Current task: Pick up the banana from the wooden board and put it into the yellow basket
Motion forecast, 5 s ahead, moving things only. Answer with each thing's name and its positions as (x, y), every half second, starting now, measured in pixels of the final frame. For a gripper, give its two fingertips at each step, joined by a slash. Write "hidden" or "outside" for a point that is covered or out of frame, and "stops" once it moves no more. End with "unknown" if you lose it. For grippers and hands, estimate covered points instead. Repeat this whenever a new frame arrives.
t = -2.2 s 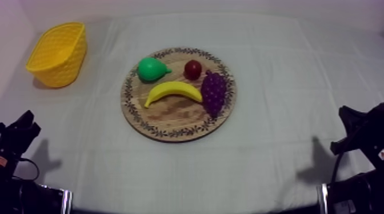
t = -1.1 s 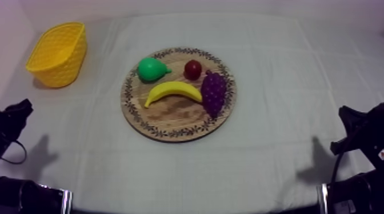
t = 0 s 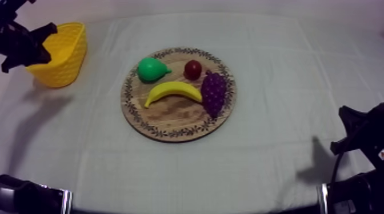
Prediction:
yellow banana: (174, 90) (174, 90) (174, 90) (174, 90) (174, 90) (174, 90) (174, 91) (173, 91) (175, 89) (170, 71) (164, 49)
robot's left gripper: (49, 61)/(49, 61) (105, 65)/(105, 65) (155, 80)/(155, 80) (162, 78)/(162, 78) (158, 84)/(159, 88) (152, 78)/(160, 96) (157, 78)/(167, 102) (167, 80)/(175, 100) (170, 87)/(175, 97) (163, 78)/(169, 87) (157, 50)/(164, 60)

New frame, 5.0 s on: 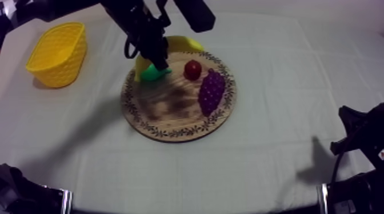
yellow banana: (164, 49) (122, 22) (74, 7) (55, 16) (56, 33) (57, 49) (57, 56) stops
robot's left gripper: (157, 50)/(164, 60) (117, 24)/(125, 32) (62, 15)/(71, 18) (48, 26)/(56, 27) (45, 40)/(58, 40) (40, 43)/(57, 41) (39, 35)/(42, 34) (32, 56)/(32, 56) (37, 109)/(37, 109) (36, 119)/(36, 119) (35, 116)/(35, 116)

